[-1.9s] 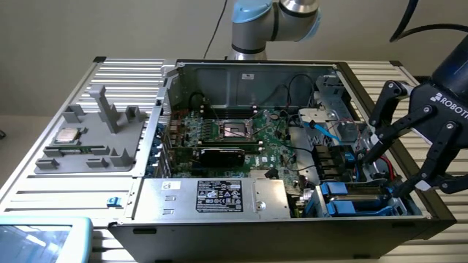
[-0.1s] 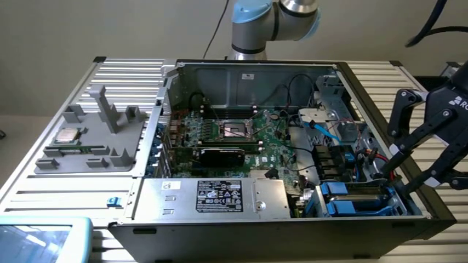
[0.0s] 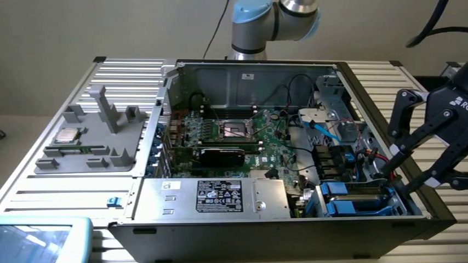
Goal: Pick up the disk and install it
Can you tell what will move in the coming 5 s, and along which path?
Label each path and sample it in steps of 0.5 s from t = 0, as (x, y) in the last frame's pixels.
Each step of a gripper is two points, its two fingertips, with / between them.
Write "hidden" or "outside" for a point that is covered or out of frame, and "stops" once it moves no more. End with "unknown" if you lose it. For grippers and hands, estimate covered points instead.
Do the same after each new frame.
gripper: (407, 189)/(388, 172) (408, 190)/(389, 172) (406, 190)/(387, 172) (406, 189)/(389, 171) (408, 186)/(391, 168) (408, 187)/(392, 168) (410, 195)/(394, 175) (409, 196)/(393, 176) (405, 195)/(390, 176) (401, 194)/(387, 175) (398, 196)/(384, 177)

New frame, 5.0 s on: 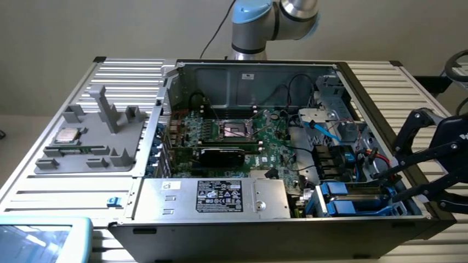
gripper: (398, 196)/(384, 177) (395, 197)/(381, 179) (396, 198)/(382, 180) (397, 198)/(384, 180) (397, 197)/(383, 179) (394, 192)/(381, 175) (394, 193)/(381, 175) (395, 194)/(382, 177) (390, 190)/(384, 183) stops

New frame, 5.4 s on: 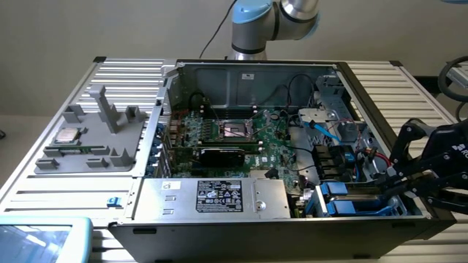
gripper: (387, 190)/(381, 183) (389, 192)/(383, 185) (394, 194)/(387, 187) (392, 189)/(386, 182) (389, 185)/(383, 179) (389, 184)/(384, 178) (390, 184)/(384, 178) (388, 183)/(385, 179) (388, 183)/(385, 179) (388, 183)/(385, 179) (390, 179)/(387, 176)

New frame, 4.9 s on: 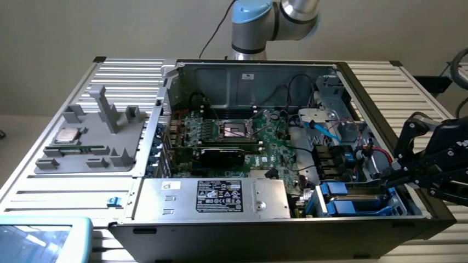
red and black power cable: (380, 161) (381, 160) (381, 160) (380, 161) (380, 163) (380, 166) (380, 170) (380, 173) (381, 177) stops
gripper: (389, 181)/(386, 177) (392, 177)/(388, 173) (391, 178)/(388, 174) (390, 178)/(387, 175) (390, 178)/(386, 175) (389, 181)/(386, 177) (389, 188)/(386, 184) (390, 197)/(387, 193) (392, 203)/(389, 199) stops

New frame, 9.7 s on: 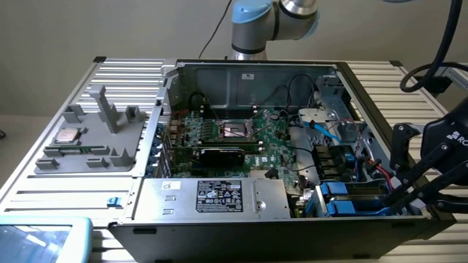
red and black power cable: (381, 180) (379, 178) (377, 177) (376, 176) (375, 175) (374, 174) (374, 174) (374, 174) (374, 175) (373, 174) (371, 171)
gripper: (393, 207)/(389, 203) (390, 206)/(386, 202) (385, 200)/(381, 196) (382, 198)/(378, 194) (383, 200)/(380, 196) (382, 199)/(378, 195) (380, 197)/(376, 193) (379, 197)/(376, 193) (380, 199)/(377, 195) (379, 198)/(376, 194) (375, 194)/(373, 191)

